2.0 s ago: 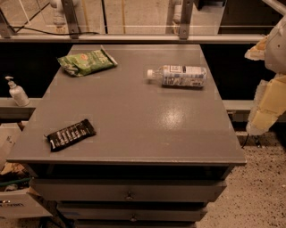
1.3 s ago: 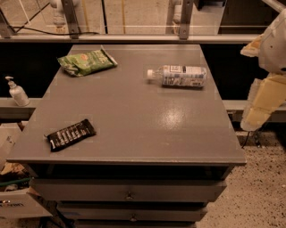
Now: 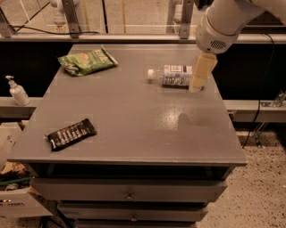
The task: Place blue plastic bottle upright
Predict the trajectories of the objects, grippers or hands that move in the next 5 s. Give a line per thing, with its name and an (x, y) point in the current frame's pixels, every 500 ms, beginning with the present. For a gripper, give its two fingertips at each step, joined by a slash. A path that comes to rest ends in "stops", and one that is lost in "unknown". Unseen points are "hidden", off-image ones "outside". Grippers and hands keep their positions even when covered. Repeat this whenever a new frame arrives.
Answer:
clear plastic bottle with blue label: (178, 76) (178, 76) (178, 76) (178, 76) (178, 76) (179, 75) (179, 73) (174, 69) (165, 67) (153, 64) (149, 64)
robot gripper with yellow fingers: (194, 90)/(196, 35) (186, 87)/(188, 40) (180, 87)/(183, 47) (176, 89)/(179, 52) (171, 91)/(175, 56) (170, 89)/(173, 61) (171, 83)/(173, 67) (165, 78)/(168, 62) (156, 74)/(159, 58) (145, 70)/(148, 55) (141, 70)/(144, 54)

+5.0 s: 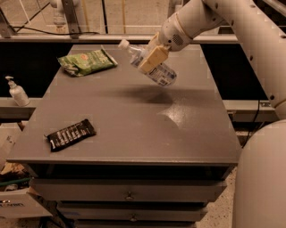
clear plastic bottle with blue label: (149, 64) (158, 64) (169, 56) (181, 43) (189, 31) (182, 31) (172, 31) (168, 33) (168, 41) (167, 42) (166, 43)
robot gripper with yellow fingers: (141, 70)/(144, 54) (148, 69)/(150, 54) (159, 61)/(161, 46) (171, 48)/(175, 35) (180, 35)/(184, 22) (173, 32)/(182, 23) (164, 31)/(175, 23) (160, 35)/(169, 26) (159, 41)/(167, 32) (158, 43)/(166, 34) (158, 44)/(166, 34)

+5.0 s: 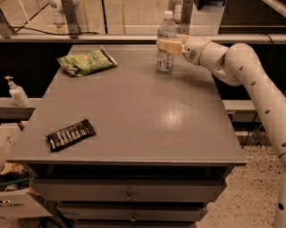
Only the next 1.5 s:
robot gripper with yellow fingers: (158, 44)/(166, 34) (159, 44)/(169, 34) (161, 50)/(178, 34) (161, 55)/(185, 36)

